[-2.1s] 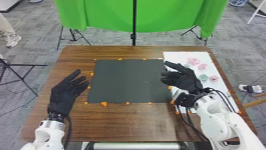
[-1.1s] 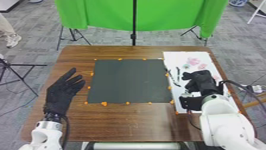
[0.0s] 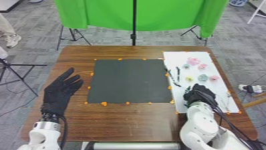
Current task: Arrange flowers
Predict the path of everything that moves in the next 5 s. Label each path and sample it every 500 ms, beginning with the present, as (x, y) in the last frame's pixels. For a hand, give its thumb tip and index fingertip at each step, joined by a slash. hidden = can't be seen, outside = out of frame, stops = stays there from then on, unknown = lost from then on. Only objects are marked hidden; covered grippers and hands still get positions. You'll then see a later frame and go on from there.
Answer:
green leafy sprig: (188, 99) hidden hidden (126, 85) (112, 85) (104, 87) (106, 85) (106, 85) (105, 86) (106, 89) (105, 91)
left robot hand: (72, 69)/(79, 76) (72, 67)/(79, 75) (72, 65)/(79, 73) (72, 63)/(79, 70) (78, 52)/(85, 60) (83, 41)/(90, 50) (87, 35)/(93, 44) (85, 35)/(92, 44) (78, 44)/(85, 53) (77, 52)/(84, 60) (77, 51)/(84, 59)
right robot hand: (185, 97)/(190, 95) (184, 97)/(187, 94) (156, 87)/(160, 85) (129, 78)/(132, 76) (110, 79)/(113, 76) (102, 83)/(105, 80) (104, 81)/(107, 78) (104, 80)/(107, 78) (105, 82)/(108, 80) (107, 87)/(109, 85) (102, 89)/(105, 88)

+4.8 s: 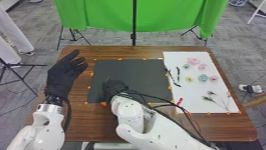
thin branching stem with olive buds: (219, 100) (219, 100) (219, 100) hidden (219, 100) (218, 100) (210, 100) (172, 95) (134, 91) (130, 92) (125, 93)
left robot hand: (78, 51)/(84, 59) (75, 53)/(82, 60) (66, 58)/(73, 66) (63, 62)/(71, 69) (63, 63)/(71, 70) (63, 63)/(71, 70) (63, 63)/(71, 71) (62, 64)/(70, 72) (62, 65)/(69, 72) (66, 63)/(74, 70) (71, 60)/(78, 68)
right robot hand: (104, 89)/(106, 86) (102, 89)/(106, 87) (121, 83)/(127, 75) (184, 68)/(194, 65) (218, 91)/(227, 88) (215, 99)/(223, 96) (209, 98)/(214, 96) (172, 92)/(176, 90) (135, 87)/(138, 85) (129, 88)/(132, 86) (123, 89)/(127, 87)

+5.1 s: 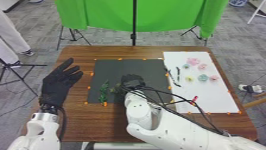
dark forked sprig: (173, 77) (173, 77) (173, 77) (173, 77) (173, 77) (173, 77) (175, 74) (177, 70) (173, 72) (161, 81) (148, 90)
left robot hand: (72, 60)/(79, 67) (75, 59)/(81, 67) (74, 61)/(81, 69) (70, 64)/(77, 72) (67, 67)/(74, 74) stops
right robot hand: (122, 89)/(126, 87) (121, 89)/(125, 87) (119, 86)/(124, 83) (142, 73)/(149, 71) (169, 65)/(177, 63) (168, 77)/(175, 75) (171, 76)/(176, 75) (175, 71)/(179, 71) (172, 72)/(176, 72) (162, 81)/(165, 80) (151, 90)/(155, 88)

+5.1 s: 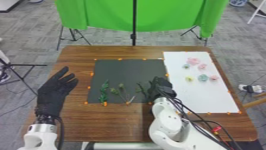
left robot hand: (67, 68)/(74, 75) (67, 68)/(74, 75) (69, 67)/(76, 74) (70, 66)/(77, 72) (71, 66)/(78, 72) (73, 58)/(80, 65) (80, 42)/(87, 50) (82, 33)/(89, 42) stops
right robot hand: (149, 92)/(153, 89) (151, 83)/(160, 81) (187, 74)/(193, 73) (185, 82)/(190, 79) (184, 80)/(188, 78) (150, 74)/(153, 72) (96, 77)/(98, 75) (92, 83)/(94, 79) (92, 83)/(92, 78) (91, 85)/(89, 80) (90, 86)/(87, 79)

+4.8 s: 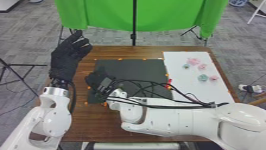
light blue flower: (203, 78) (203, 78) (203, 78) (203, 78) (203, 78) hidden hidden hidden hidden (104, 70) hidden
left robot hand: (81, 32)/(88, 41) (81, 34)/(87, 43) (73, 43)/(80, 50) (69, 52)/(76, 59) (68, 59)/(76, 66) (69, 60)/(76, 67) (69, 60)/(76, 67) (70, 60)/(77, 67) (73, 53)/(80, 60) (77, 44)/(84, 51) (81, 34)/(88, 42)
right robot hand: (90, 86)/(87, 80) (90, 86)/(86, 79) (92, 80)/(94, 71) (133, 76)/(139, 70) (193, 75)/(199, 72) (199, 76)/(205, 74) (197, 78)/(202, 75) (195, 79)/(199, 77) (155, 76)/(157, 73) (108, 73)/(110, 69) (103, 75)/(104, 71)

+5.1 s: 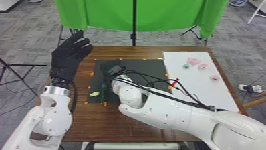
pink flower: (214, 78) (214, 78) (214, 78) (214, 78) (214, 78) hidden hidden (132, 69) (115, 78) (108, 87) (107, 89)
left robot hand: (81, 32)/(89, 41) (84, 34)/(90, 42) (77, 42)/(84, 50) (70, 51)/(78, 58) (64, 59)/(72, 66) (65, 61)/(74, 68) (65, 62)/(74, 69) (64, 62)/(72, 70) (64, 57)/(72, 64) (65, 56)/(73, 63) (58, 60)/(67, 68)
right robot hand: (103, 75)/(104, 72) (103, 78)/(104, 73) (140, 77)/(143, 73) (177, 75)/(182, 72) (213, 74)/(222, 72) (212, 78)/(216, 76) (202, 73)/(205, 70) (147, 72)/(148, 68) (117, 80)/(117, 75) (110, 86)/(111, 79) (107, 85)/(108, 75)

